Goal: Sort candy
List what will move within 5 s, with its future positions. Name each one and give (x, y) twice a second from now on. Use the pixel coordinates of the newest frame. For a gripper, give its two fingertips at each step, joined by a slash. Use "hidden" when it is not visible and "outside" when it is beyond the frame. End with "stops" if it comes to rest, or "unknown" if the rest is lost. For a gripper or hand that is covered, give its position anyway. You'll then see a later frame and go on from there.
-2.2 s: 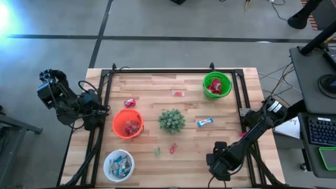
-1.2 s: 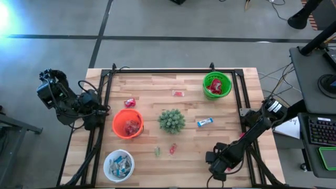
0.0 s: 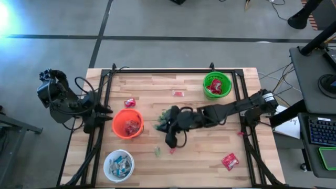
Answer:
pale green wrapped candy: (157, 127) (145, 126) (134, 126) (126, 125) (125, 123) (123, 121) (121, 116) (116, 113) (115, 115) (119, 121) (125, 128)
robot's left gripper: (113, 113)/(113, 118) (119, 109)/(119, 117) (123, 114)/(123, 123) (125, 119)/(124, 127) (125, 122)/(125, 126) (124, 121)/(124, 121) (123, 116)/(123, 116) (116, 109)/(116, 109) (116, 117)/(116, 117) (118, 119)/(118, 119) (118, 117)/(119, 121)
robot's right gripper: (157, 129)/(157, 129) (146, 117)/(146, 117) (132, 122)/(132, 122) (125, 127)/(125, 126) (124, 124)/(124, 124) (124, 123)/(124, 122) (124, 118)/(124, 115) (126, 119)/(127, 113) (138, 123)/(140, 117) stops

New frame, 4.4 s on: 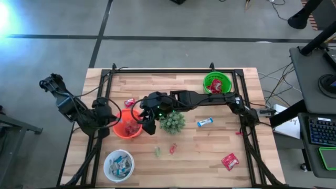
pale green wrapped candy: (117, 120) (125, 128) stops
robot's left gripper: (118, 119)/(118, 119) (118, 117)/(118, 121) (119, 109)/(121, 114) (118, 99)/(120, 102) (113, 87)/(116, 90) (109, 79)/(113, 80) (107, 76)/(111, 76) (111, 74)/(115, 74) (115, 73)/(119, 73) stops
robot's right gripper: (138, 122)/(140, 116) (139, 122)/(141, 116) (140, 114)/(142, 108) (142, 97)/(144, 91) (145, 77)/(147, 73) (144, 75)/(146, 72) (143, 76)/(145, 73) (143, 79)/(144, 76) (164, 87)/(165, 84) (172, 91)/(173, 87) (177, 94)/(179, 90)

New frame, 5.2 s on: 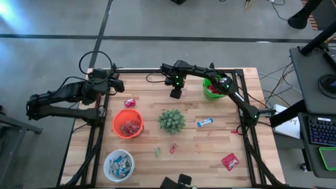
red candy in clear wrapper: (178, 93) (178, 93) hidden (159, 83) (145, 87) (139, 92) (135, 96) (134, 97) (132, 100) (131, 100) (125, 107)
robot's left gripper: (115, 72)/(119, 73) (115, 73)/(119, 74) (117, 74)/(121, 75) (124, 77)/(127, 78) (131, 85)/(133, 88) (133, 91)/(134, 94) (135, 94)/(136, 98) (136, 95)/(136, 97) (136, 99)/(136, 99) (132, 102)/(132, 102) (127, 105)/(127, 105)
robot's right gripper: (177, 94)/(179, 90) (179, 95)/(180, 93) (176, 89)/(176, 89) (165, 84)/(165, 84) (146, 89)/(146, 89) (139, 95)/(139, 95) (136, 98)/(136, 97) (135, 100)/(135, 100) (135, 103)/(135, 103) (132, 106)/(133, 103) (130, 114)/(131, 111)

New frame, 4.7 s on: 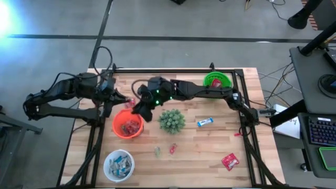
red candy in clear wrapper: (130, 100) (122, 111) (120, 117) (123, 127) (124, 130) stops
robot's left gripper: (129, 101)/(129, 101) (122, 112)/(122, 112) (118, 117)/(118, 117) (122, 109)/(122, 114) (121, 101)/(122, 106) stops
robot's right gripper: (132, 112)/(133, 108) (130, 114)/(131, 111) (138, 115)/(139, 111) (151, 112)/(152, 109) (178, 122)/(180, 118) (179, 134)/(182, 130) (170, 145)/(173, 142) (170, 152)/(171, 149) (167, 149)/(172, 144) (169, 147)/(176, 146) (172, 146)/(179, 146)

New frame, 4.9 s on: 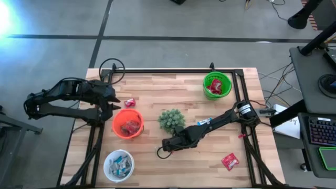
robot's left gripper: (120, 102)/(121, 107) (120, 102)/(121, 107) (120, 102)/(121, 107) (120, 102)/(121, 107) (122, 108)/(121, 113) (129, 107)/(127, 113) (133, 103)/(133, 108) (137, 105)/(137, 111) (139, 104)/(138, 109) (138, 106)/(138, 106) (135, 108)/(135, 108)
robot's right gripper: (171, 147)/(178, 146) (171, 147)/(178, 146) (174, 145)/(176, 145) (173, 145)/(173, 145) (156, 144)/(156, 144) (144, 114)/(144, 114) (143, 99)/(144, 99) (141, 96)/(141, 96) (141, 98)/(141, 98) (139, 99)/(139, 99) (136, 100)/(136, 100)

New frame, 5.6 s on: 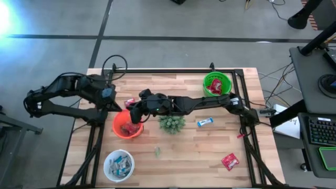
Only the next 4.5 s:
red candy in clear wrapper: (126, 107) (128, 122) (131, 122) (134, 123) stops
robot's left gripper: (122, 111)/(122, 111) (114, 109)/(114, 109) (112, 96)/(113, 99) (109, 81)/(115, 84) (114, 83)/(120, 83) (122, 86)/(128, 86) (127, 91)/(132, 92) (126, 97)/(131, 99) (128, 101)/(132, 103) (128, 99)/(131, 102)
robot's right gripper: (128, 106)/(130, 104) (126, 105)/(129, 103) (137, 98)/(140, 95) (156, 92)/(159, 89) (162, 92)/(164, 88) (164, 84)/(166, 80) (166, 86)/(167, 82) (167, 87)/(168, 83) (168, 89)/(169, 85) (169, 93)/(171, 89)

